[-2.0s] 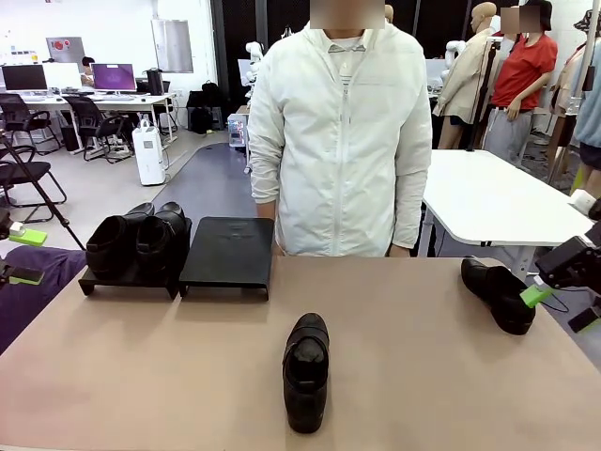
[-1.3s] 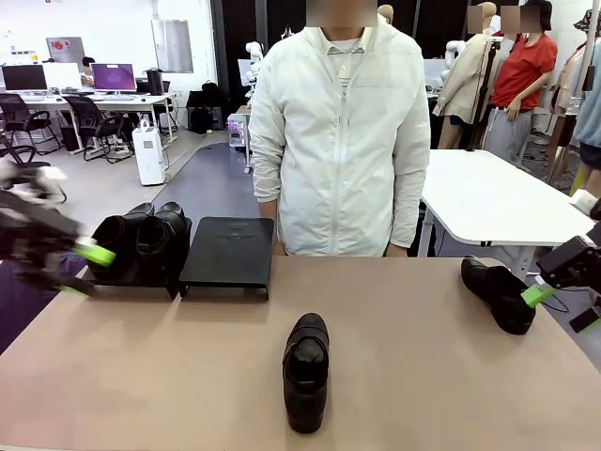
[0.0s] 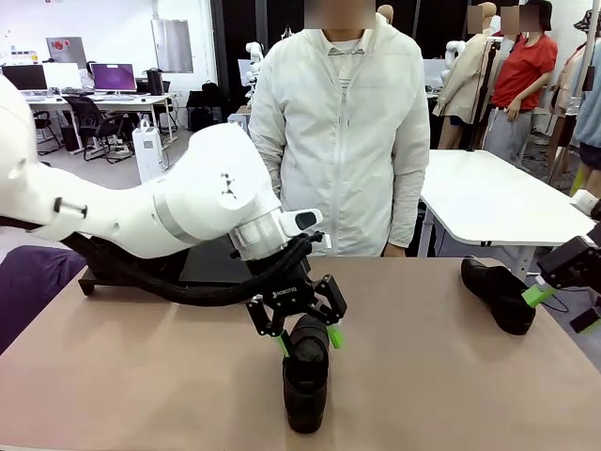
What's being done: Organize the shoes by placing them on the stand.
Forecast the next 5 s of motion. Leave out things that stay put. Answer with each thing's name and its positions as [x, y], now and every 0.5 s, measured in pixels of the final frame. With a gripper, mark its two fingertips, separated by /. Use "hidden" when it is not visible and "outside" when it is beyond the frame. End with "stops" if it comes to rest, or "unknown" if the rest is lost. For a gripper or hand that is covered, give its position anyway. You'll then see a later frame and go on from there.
black leather shoe: [306, 373] [306, 373] [306, 373] [304, 369] [296, 350] [287, 332] [257, 306] [235, 299] [210, 271] [191, 237] [195, 236]
robot's left gripper: [337, 342]/[293, 349] [350, 360]/[306, 368] [347, 373]/[306, 377] [332, 370]/[316, 371] [325, 369]/[323, 369] [310, 331]/[308, 331] [249, 288]/[247, 288] [272, 296]/[270, 297] [224, 261]/[223, 261] [212, 238]/[211, 238] [205, 229]/[203, 229]

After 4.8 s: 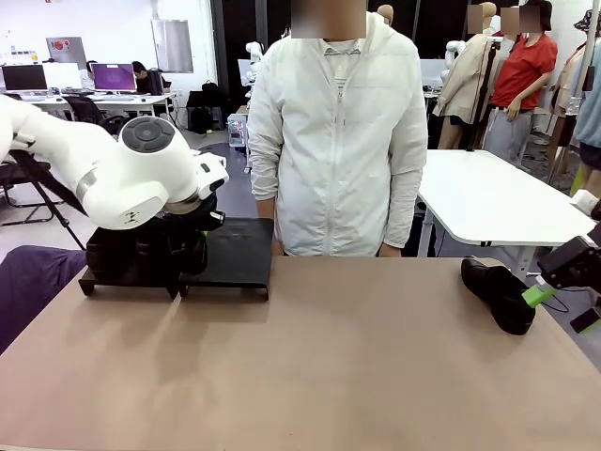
black leather shoe: [192, 233] [201, 240] [208, 243] stops
robot's left gripper: [205, 231]/[204, 231] [212, 235]/[210, 234] [217, 235]/[216, 235] [226, 232]/[209, 230] [235, 225]/[200, 220] [237, 224]/[202, 224] [204, 232]/[164, 249] [91, 275]/[43, 311] stops

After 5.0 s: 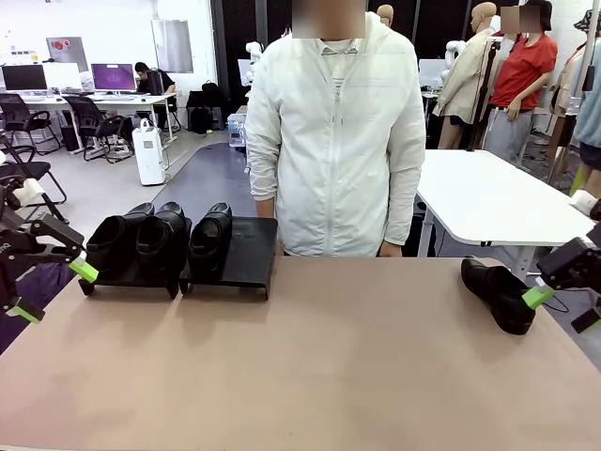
black leather shoe: [500, 294] [500, 294] [500, 294] [500, 294] [500, 294] [498, 294] [496, 294] [500, 291] [525, 282] [541, 280] [521, 280]
robot's right gripper: [572, 329]/[528, 301] [521, 286]/[479, 287] [517, 277]/[477, 281] [504, 279]/[467, 281] [498, 285]/[462, 285] [492, 285]/[466, 285] [482, 281]/[473, 281] [479, 279]/[477, 279] [520, 260]/[518, 259] [551, 244]/[549, 243] [531, 254]/[530, 254]

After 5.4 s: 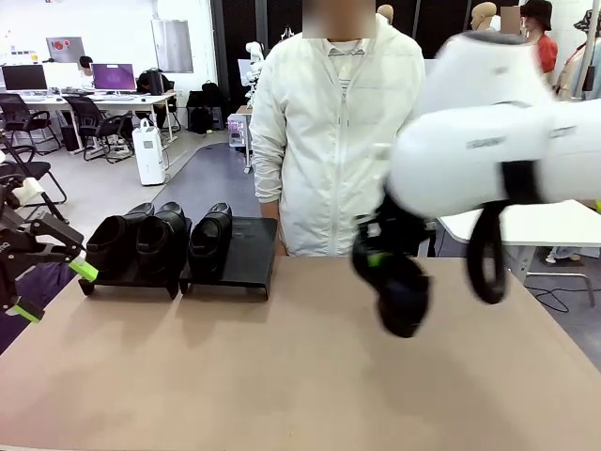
black leather shoe: [391, 283] [350, 319] [317, 352] [310, 365] stops
robot's left gripper: [91, 277]/[42, 312] [91, 277]/[42, 312] [91, 277]/[42, 312] [91, 277]/[42, 312] [91, 277]/[42, 312] [91, 276]/[42, 312] [91, 276]/[42, 312] [91, 276]/[42, 312] [91, 276]/[42, 312] [170, 306]/[111, 329] [317, 371]/[258, 368]
robot's right gripper: [392, 260]/[390, 260] [309, 301]/[307, 301] [304, 333]/[302, 333] [310, 334]/[295, 333] [343, 313]/[305, 308] [514, 310]/[472, 292] [564, 316]/[522, 289] [558, 316]/[515, 292] stops

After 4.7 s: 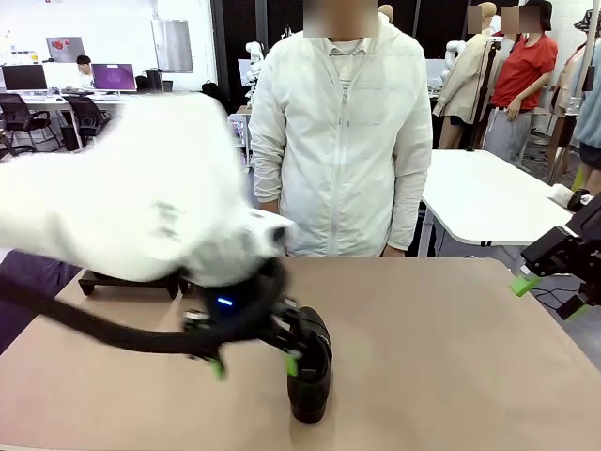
black leather shoe: [309, 365] [309, 365] [309, 365] [309, 365] [309, 365] [311, 365] [309, 316] [268, 268] [226, 262] [220, 271] [233, 235]
robot's left gripper: [263, 353]/[200, 362] [319, 371]/[260, 369] [312, 361]/[260, 359] [307, 344]/[262, 347] [303, 353]/[270, 356] [295, 357]/[284, 358] [298, 338]/[296, 338] [263, 263]/[260, 264] [186, 280]/[184, 280] [200, 273]/[198, 274] [215, 238]/[214, 238]

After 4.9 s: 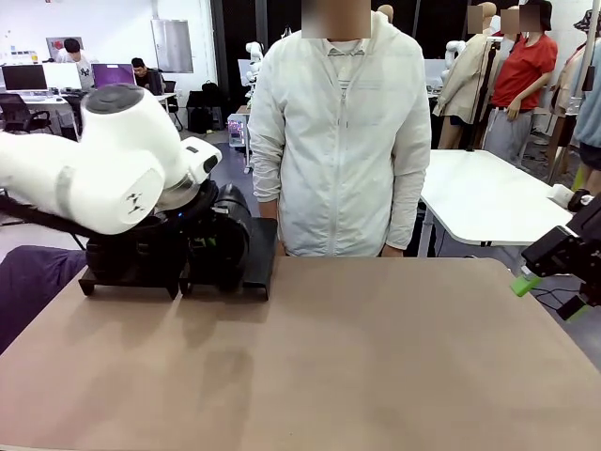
black leather shoe: [229, 238] [251, 226] [253, 230] [254, 240] [254, 243] stops
robot's left gripper: [210, 245]/[208, 245] [234, 231]/[232, 231] [238, 231]/[237, 231] [244, 231]/[236, 232] [252, 231]/[227, 233] [258, 214]/[222, 218] [230, 204]/[185, 211] [117, 227]/[80, 253] [89, 306]/[54, 338] [69, 287]/[35, 323] [72, 290]/[37, 325]

